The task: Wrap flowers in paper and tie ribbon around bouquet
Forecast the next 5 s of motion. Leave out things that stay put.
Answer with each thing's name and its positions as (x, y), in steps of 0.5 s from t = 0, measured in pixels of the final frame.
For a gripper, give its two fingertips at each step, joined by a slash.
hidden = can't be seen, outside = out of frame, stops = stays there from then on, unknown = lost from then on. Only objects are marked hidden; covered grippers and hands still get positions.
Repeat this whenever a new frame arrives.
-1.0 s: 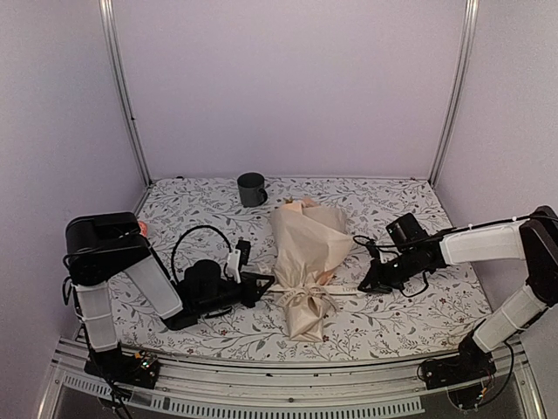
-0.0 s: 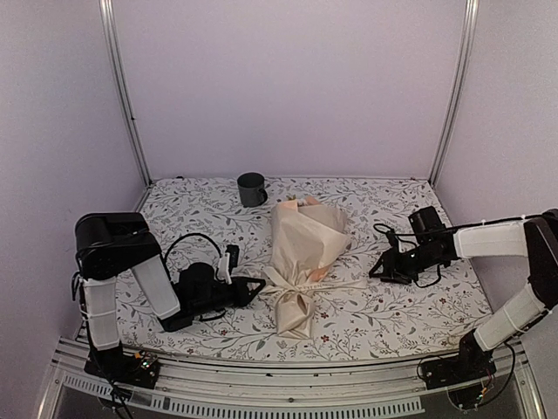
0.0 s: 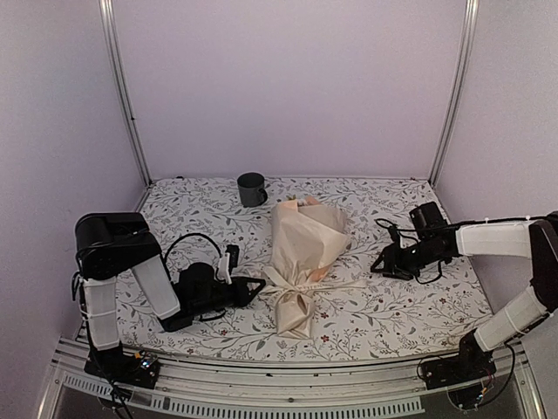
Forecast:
cream ribbon: (304, 286) (304, 286) (304, 286) (290, 287) (286, 307) (287, 307) (284, 306) (284, 304) (285, 302) (294, 299) (306, 296)
robot's left gripper: (264, 282)/(264, 282) (264, 282)/(264, 282) (264, 282)/(264, 282) (265, 282)/(265, 282) (266, 281)/(266, 281) (267, 281)/(267, 281) (266, 281)/(266, 281) (261, 270)/(261, 270) (260, 270)/(260, 270) (271, 268)/(273, 268) (285, 274)/(302, 277)
robot's right gripper: (372, 269)/(383, 274) (274, 266)/(289, 258) (274, 281)/(276, 280) (276, 282)/(276, 280) (311, 300)/(327, 280) (325, 297)/(343, 288) (324, 292)/(324, 291) (333, 311)/(334, 311) (336, 314)/(336, 314) (334, 309)/(348, 307) (362, 252)/(383, 255)

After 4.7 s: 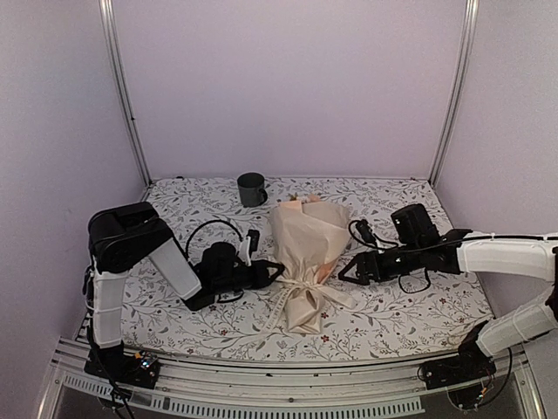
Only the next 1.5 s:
paper-wrapped flower bouquet: (308, 256) (313, 256) (319, 256) (323, 256)
cream ribbon: (302, 298) (311, 294) (320, 291) (326, 289)
robot's left gripper: (280, 269)/(284, 269) (249, 260)/(277, 262) (188, 234)/(220, 235) (128, 225)/(162, 224)
robot's right gripper: (340, 277)/(357, 275) (372, 245)/(393, 251) (429, 213)/(448, 228) (429, 212)/(448, 225)

